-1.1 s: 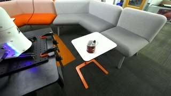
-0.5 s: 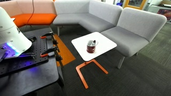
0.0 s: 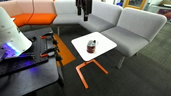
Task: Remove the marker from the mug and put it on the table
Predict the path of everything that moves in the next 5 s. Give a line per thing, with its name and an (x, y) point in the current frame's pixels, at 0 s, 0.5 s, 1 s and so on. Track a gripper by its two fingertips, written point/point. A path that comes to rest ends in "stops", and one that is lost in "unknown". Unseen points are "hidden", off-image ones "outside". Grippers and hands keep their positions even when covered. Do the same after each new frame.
black and white marker: (92, 44) (92, 44) (92, 44) (92, 44) (92, 44) (92, 44) (92, 44) (92, 44) (92, 38) (87, 34) (87, 34)
gripper: (86, 21)/(80, 15) (90, 36)/(86, 31) (89, 41)/(87, 38) (90, 43)/(89, 41) (90, 44)/(89, 43) (91, 45)/(90, 44) (92, 46)/(91, 44) (92, 45)/(91, 44) (94, 36)/(92, 35) (89, 31)/(87, 31) (88, 34)/(87, 33)

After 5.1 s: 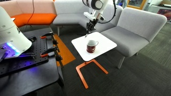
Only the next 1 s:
black and white marker: (87, 34) (90, 37) (93, 39)
gripper: (88, 34)/(87, 33) (89, 39)/(89, 38) (93, 38)/(91, 35)

